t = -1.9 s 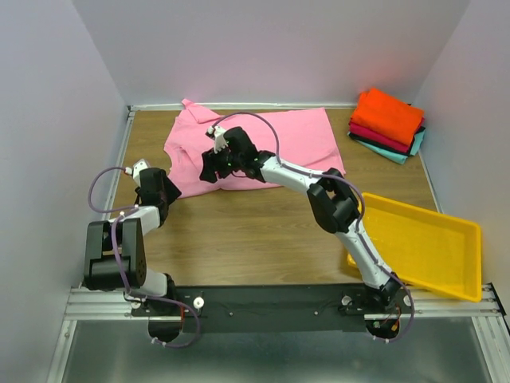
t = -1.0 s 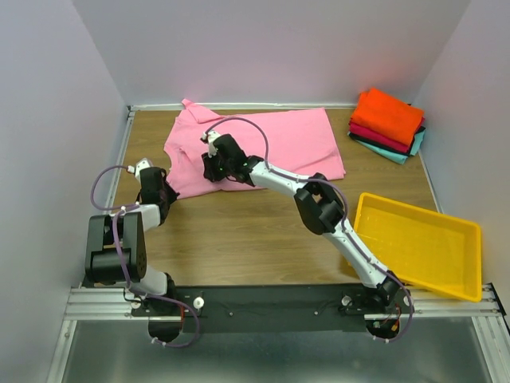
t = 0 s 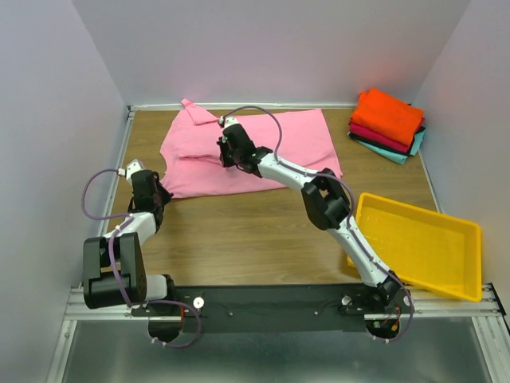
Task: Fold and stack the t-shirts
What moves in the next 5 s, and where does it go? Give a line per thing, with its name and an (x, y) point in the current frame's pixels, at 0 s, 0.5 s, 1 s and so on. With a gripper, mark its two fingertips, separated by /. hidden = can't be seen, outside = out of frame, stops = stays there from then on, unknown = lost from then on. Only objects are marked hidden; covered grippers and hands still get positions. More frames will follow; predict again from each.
pink t-shirt: (247, 151) (245, 151) (245, 152) (246, 152) (246, 152) (246, 154) (249, 158) (252, 159) (253, 159) (253, 162) (255, 164)
robot's left gripper: (164, 191)/(164, 191) (164, 192)/(164, 192) (153, 190)/(163, 183) (156, 176)/(176, 165) (193, 166)/(212, 159) (197, 168)/(215, 161) (195, 172)/(214, 165) (201, 147)/(220, 140) (215, 167)/(235, 163) (217, 180)/(237, 177) (222, 192)/(242, 189)
robot's right gripper: (221, 159)/(221, 159) (219, 134)/(229, 132) (240, 150)/(261, 148) (295, 149)/(317, 152) (308, 166)/(330, 171) (310, 173)/(332, 179) (314, 186)/(336, 194) (308, 158)/(331, 165) (307, 173)/(329, 179) (310, 180)/(333, 186) (312, 184)/(335, 191)

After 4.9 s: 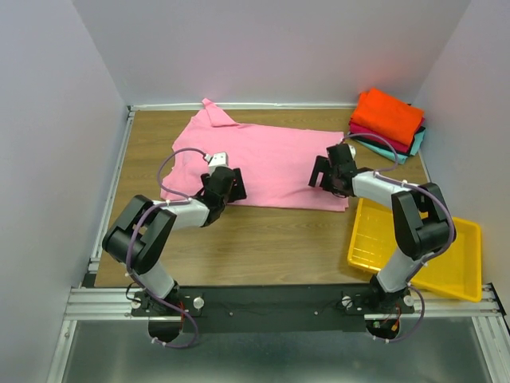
pink t-shirt: (255, 164) (257, 166) (260, 169) (261, 172) (261, 175) stops
robot's left gripper: (221, 190)/(242, 187) (224, 196)/(244, 193) (226, 200)/(247, 196) (230, 208)/(251, 205) (227, 198)/(250, 194) (192, 130)/(217, 122) (202, 112)/(225, 108) (207, 119)/(229, 116) (202, 119)/(222, 116) (202, 130)/(222, 127) (206, 135)/(221, 133)
robot's right gripper: (312, 183)/(335, 190) (314, 188)/(337, 195) (315, 190)/(338, 197) (316, 193)/(339, 199) (319, 192)/(342, 200) (323, 135)/(347, 144) (335, 123)/(355, 131) (338, 133)/(353, 138) (337, 138)/(350, 143) (339, 141)/(345, 144) (340, 143)/(341, 143)

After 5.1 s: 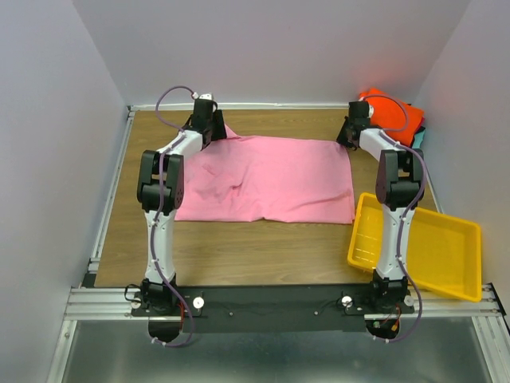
pink t-shirt: (261, 176) (261, 176) (261, 176) (261, 177) (261, 179) (261, 185) (261, 190) (261, 192) (261, 194) (259, 193) (257, 193)
robot's left gripper: (206, 136)/(221, 133) (213, 134)/(220, 132) (217, 134)/(217, 134) (215, 141)/(215, 141) (215, 142)/(215, 142) (210, 151)/(210, 151) (209, 159)/(209, 159) (213, 171)/(213, 171) (199, 169)/(221, 164) (169, 173)/(189, 164) (170, 173)/(188, 165)
robot's right gripper: (340, 143)/(341, 143) (338, 143)/(338, 143) (337, 144)/(337, 144) (334, 146)/(334, 146) (337, 154)/(337, 154) (347, 158)/(347, 158) (351, 168)/(351, 168) (354, 183)/(356, 183) (333, 167)/(356, 173) (240, 185)/(258, 181) (216, 198)/(230, 192)

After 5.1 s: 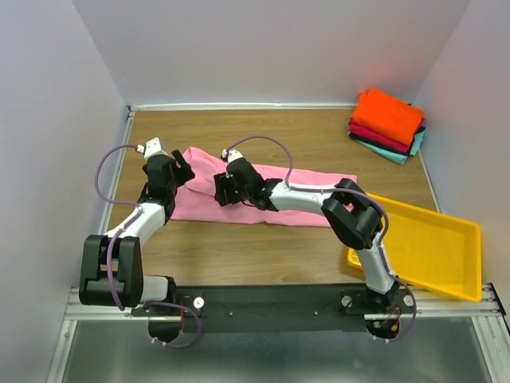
robot's left gripper: (170, 173)/(188, 165) (171, 174)/(187, 167) (176, 181)/(190, 175) (183, 180)/(191, 177) (187, 178)/(187, 178) (181, 181)/(181, 181) (183, 193)/(183, 193) (169, 200)/(187, 190) (183, 183)/(202, 174) (211, 175)/(228, 170) (217, 174)/(234, 170)
robot's right gripper: (215, 199)/(229, 193) (221, 195)/(224, 194) (226, 189)/(227, 188) (228, 189)/(228, 189) (228, 188)/(229, 188) (228, 190)/(228, 190) (229, 198)/(230, 198) (223, 207)/(241, 197) (236, 185)/(257, 178) (261, 194)/(283, 189) (262, 199)/(283, 196)

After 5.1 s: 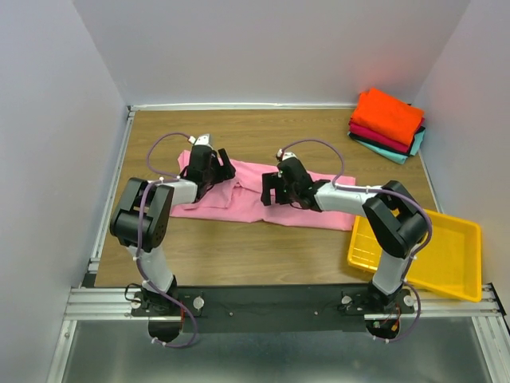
pink t-shirt: (258, 194) (253, 197) (250, 201) (249, 203) (246, 203) (243, 205) (245, 207) (247, 207) stops
robot's left gripper: (217, 173)/(234, 169) (217, 168)/(234, 165) (205, 155)/(225, 151) (200, 188)/(220, 183) (200, 190)/(220, 184) (214, 194)/(235, 191) (224, 195)/(244, 192) (228, 186)/(249, 185) (224, 187)/(245, 185) (223, 193)/(244, 191) (230, 191)/(250, 189)
robot's right gripper: (261, 200)/(283, 196) (250, 210)/(270, 206) (263, 214)/(285, 210) (286, 222)/(310, 220) (284, 227)/(307, 226) (277, 234)/(298, 233) (273, 247)/(293, 245) (262, 255)/(283, 251) (259, 257)/(281, 253) (274, 255)/(297, 251) (269, 255)/(292, 251)

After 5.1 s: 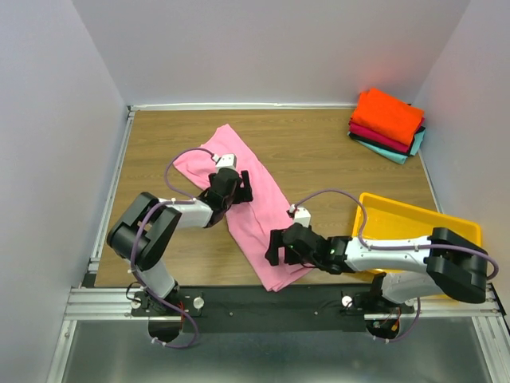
pink t-shirt: (249, 206) (241, 204) (238, 203) (238, 202) stops
robot's left gripper: (229, 190)/(250, 189) (224, 183)/(244, 182) (221, 176)/(242, 175) (229, 198)/(251, 198) (238, 228)/(260, 229) (232, 243)/(253, 243) (230, 259)/(251, 260) (234, 283)/(255, 285) (247, 285)/(262, 287) (256, 286)/(256, 286) (263, 285)/(263, 285)
robot's right gripper: (266, 255)/(289, 251) (248, 258)/(270, 253) (246, 260)/(268, 253) (276, 256)/(298, 251) (291, 261)/(303, 259) (295, 262)/(299, 262) (295, 264)/(297, 263) (299, 259)/(299, 259) (300, 258)/(300, 258) (301, 258)/(301, 258) (302, 251)/(302, 251)

